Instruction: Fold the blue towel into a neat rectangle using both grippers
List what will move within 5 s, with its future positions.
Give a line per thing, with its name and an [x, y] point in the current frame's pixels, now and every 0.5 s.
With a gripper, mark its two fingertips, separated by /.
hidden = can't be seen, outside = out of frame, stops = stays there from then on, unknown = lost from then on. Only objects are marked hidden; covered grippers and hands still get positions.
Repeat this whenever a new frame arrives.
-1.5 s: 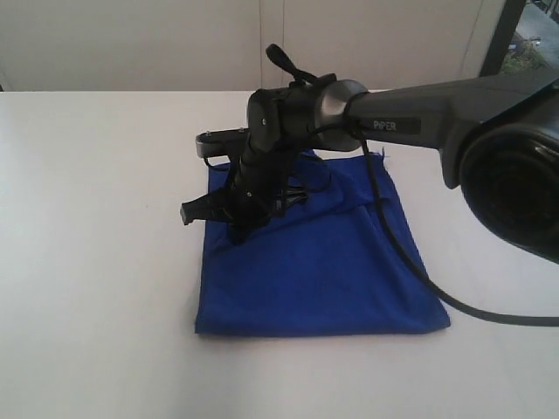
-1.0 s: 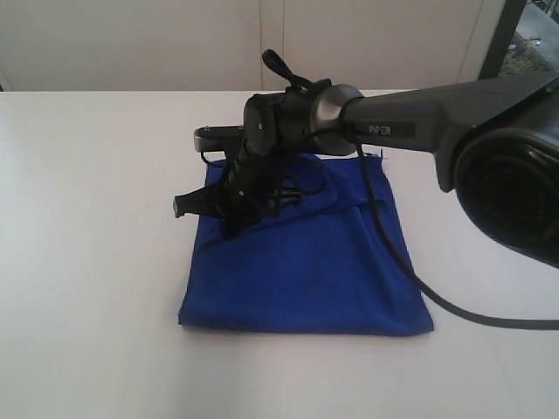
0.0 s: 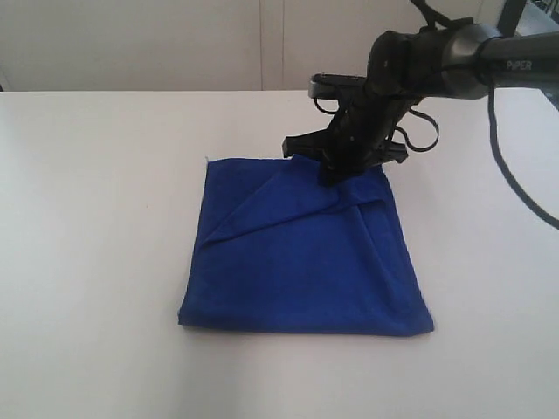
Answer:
robot's right gripper: [318, 182]/[323, 183] [320, 189]/[333, 189] [315, 171]/[317, 171] [258, 189]/[277, 189] [298, 187]/[317, 180] [297, 207]/[315, 202] [299, 211]/[312, 207] [305, 209]/[306, 209] [324, 177]/[325, 177] [345, 171]/[346, 171] [346, 174]/[347, 174]

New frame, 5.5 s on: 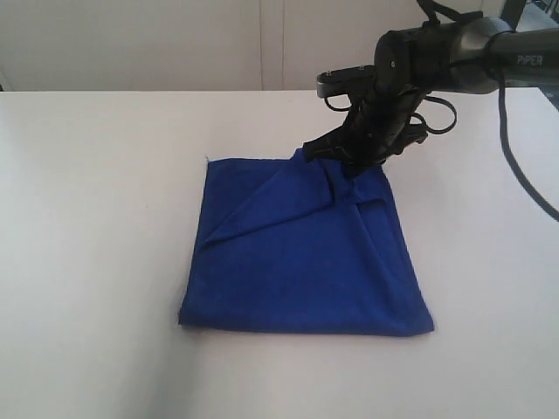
blue towel: [301, 251] [301, 251] [303, 245] [303, 245] [303, 245] [303, 245] [303, 244] [305, 237] [315, 230] [331, 248] [326, 280]
robot's left gripper: outside [117, 180]/[119, 180] [224, 181]/[226, 183] [308, 171]/[310, 174] [327, 176]/[347, 204] [329, 178]/[336, 186] [318, 143]/[320, 145] [265, 147]/[267, 147] [240, 127]/[243, 127] [200, 178]/[203, 179] [197, 169]/[201, 170]
robot's right gripper: [344, 175]/[345, 175] [321, 177]/[322, 177] [361, 141]/[362, 141] [370, 142]/[371, 142] [370, 142]/[371, 142] [371, 144]/[372, 144] [373, 148]/[373, 148] [390, 137]/[391, 137] [424, 143]/[425, 143] [488, 154]/[489, 153] [473, 173]/[475, 172]

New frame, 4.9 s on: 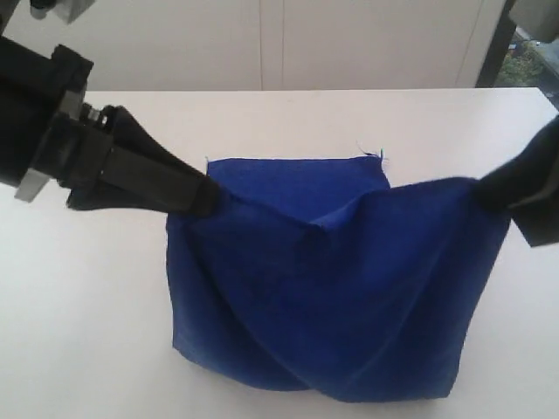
blue towel: [329, 284] [312, 264] [301, 259] [304, 244] [307, 234] [304, 233] [303, 233] [303, 240] stops
robot's left gripper: [192, 198]/[195, 199] [193, 148]/[197, 149] [187, 149]/[191, 150] [207, 126]/[211, 127] [210, 109]/[214, 109] [212, 116]/[216, 116] [222, 120]/[225, 120] [220, 138]/[223, 138] [222, 127]/[225, 127] [223, 145]/[226, 145] [216, 146]/[234, 148]
robot's right gripper: [480, 208]/[482, 207] [446, 140]/[447, 139] [409, 140]/[410, 139] [412, 113]/[413, 113] [396, 116]/[397, 116] [389, 112]/[390, 111] [382, 110]/[383, 110] [369, 133]/[370, 132] [368, 121]/[369, 120] [365, 132]/[366, 132] [365, 131]/[366, 131]

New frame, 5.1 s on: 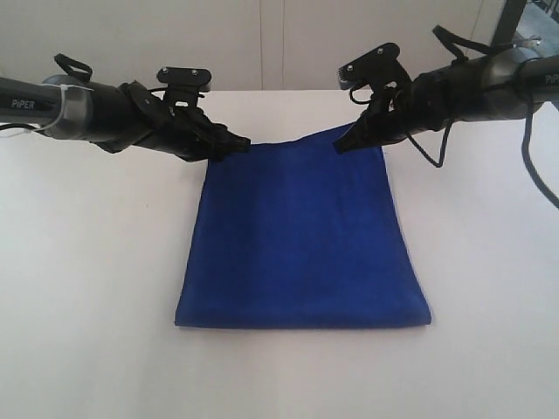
robot's left gripper: [212, 146]/[239, 148] [207, 137]/[237, 141] [201, 136]/[230, 144] [198, 125]/[225, 140] [231, 123]/[233, 124] [227, 159]/[229, 160] [225, 157]/[227, 158] [225, 157]/[227, 158] [230, 115]/[232, 115] [227, 150]/[229, 150] [220, 135]/[222, 135]
robot's right gripper: [365, 131]/[366, 131] [365, 131]/[366, 131] [365, 131]/[366, 131] [365, 131]/[366, 131] [365, 131]/[366, 131] [365, 131]/[366, 131] [365, 131]/[366, 131] [353, 138]/[378, 125] [372, 118]/[372, 118] [354, 145]/[355, 145] [356, 156]/[356, 156]

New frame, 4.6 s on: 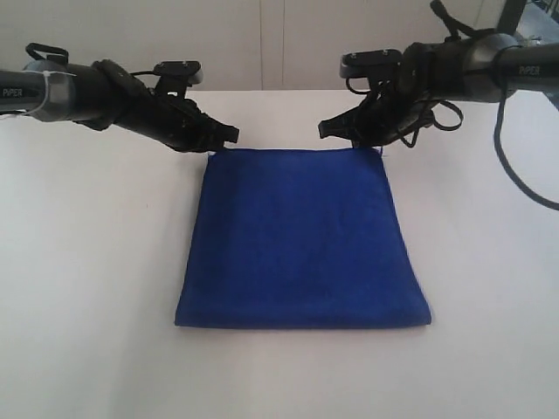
robot's left gripper: [223, 147]/[225, 147] [224, 135]/[226, 135] [224, 154]/[227, 154] [215, 151]/[217, 151] [214, 109]/[216, 109] [164, 182]/[167, 182] [200, 245]/[203, 245] [206, 284]/[209, 284] [206, 292]/[209, 292] stops
robot's right gripper: [353, 145]/[353, 145] [355, 155]/[356, 155] [356, 155]/[356, 155] [356, 156]/[356, 156] [370, 123]/[370, 123] [387, 194]/[387, 194] [374, 262]/[375, 262] [379, 286]/[379, 286] [389, 308]/[389, 308] [394, 315]/[394, 315] [389, 279]/[389, 279]

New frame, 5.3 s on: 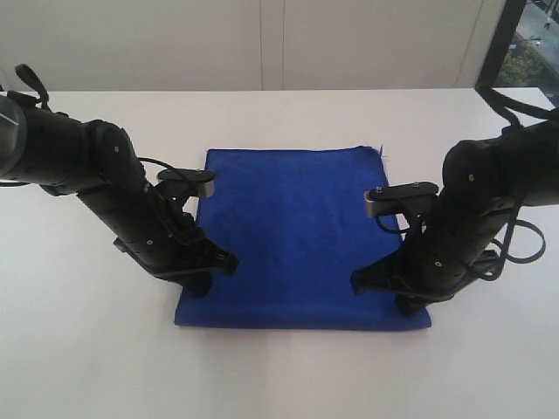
blue towel: [299, 244] [299, 244] [299, 244] [299, 244] [299, 244] [297, 245] [293, 246] [290, 247] [287, 249] [284, 251] [282, 252]
robot's left gripper: [206, 292]/[209, 293] [207, 272]/[210, 272] [199, 297]/[201, 298] [197, 304]/[200, 305] [194, 304]/[197, 305] [185, 302]/[187, 303] [182, 303]/[184, 304] [177, 305]/[179, 306] [175, 308]/[178, 309] [174, 309]/[177, 310] [161, 291]/[161, 294]
robot's right gripper: [401, 310]/[401, 310] [402, 310]/[402, 310] [401, 309]/[401, 309] [399, 305]/[399, 305] [392, 299]/[392, 299] [387, 292]/[387, 292] [396, 303]/[396, 303] [398, 291]/[398, 291] [398, 289]/[398, 289] [394, 279]/[394, 279] [398, 297]/[399, 296]

